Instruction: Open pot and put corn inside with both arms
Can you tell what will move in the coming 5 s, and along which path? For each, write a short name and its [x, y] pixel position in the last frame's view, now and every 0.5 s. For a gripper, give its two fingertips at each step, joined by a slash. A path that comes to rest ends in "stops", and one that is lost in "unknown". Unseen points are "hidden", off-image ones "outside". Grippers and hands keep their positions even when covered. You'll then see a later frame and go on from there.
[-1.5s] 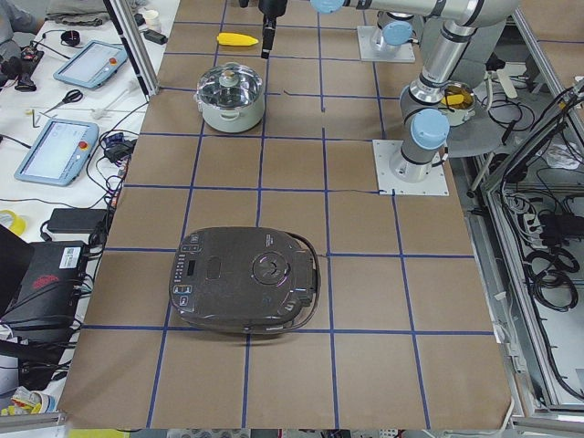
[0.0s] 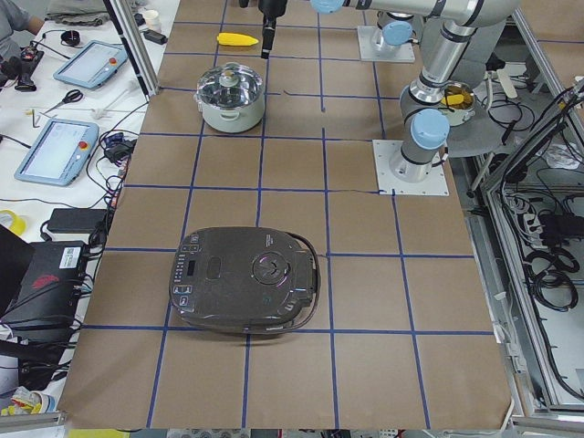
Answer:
glass pot lid: [229, 86] [229, 86] [229, 86] [229, 86] [229, 86] [229, 86] [229, 86] [230, 85] [229, 85] [225, 88] [227, 119]
robot's left gripper: [264, 60]/[265, 43] [264, 60]/[265, 43] [262, 61]/[261, 44] [245, 57]/[243, 39] [227, 74]/[225, 58] [224, 86]/[223, 69] [226, 89]/[225, 74] [228, 87]/[228, 75] [229, 82]/[228, 74] [223, 82]/[223, 72] [223, 119]/[223, 108]
robot's right gripper: outside outside outside outside outside outside outside outside outside [259, 9]/outside [245, 29]/[248, 18]

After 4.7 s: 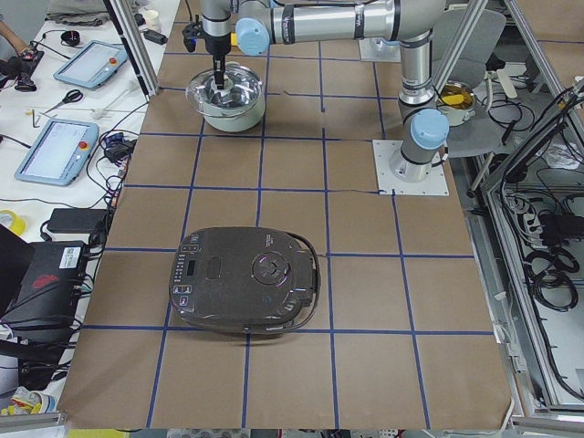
glass pot lid: [224, 89] [229, 135] [237, 165] [244, 185] [247, 182] [248, 185] [248, 189] stops
yellow corn cob: [237, 39] hidden hidden [236, 36] [229, 22] [228, 37] [229, 57] [230, 75] [231, 92] stops
robot's left gripper: [221, 91]/[221, 81] [226, 138]/[227, 126] [237, 178]/[238, 167] [243, 188]/[243, 176] [245, 182]/[246, 171] [245, 185]/[246, 174] [246, 190]/[247, 179] [247, 192]/[247, 177] [242, 191]/[243, 171] [236, 167]/[235, 146] [233, 119]/[231, 99]
robot's right gripper: [253, 14]/[257, 3] [242, 38]/[245, 27] [238, 48]/[242, 37] [236, 48]/[238, 40] [227, 32]/[229, 27] [222, 29]/[224, 24] [228, 60]/[229, 55] [228, 84]/[230, 79] [228, 80]/[231, 67] [236, 40]/[238, 26] [254, 6]/outside

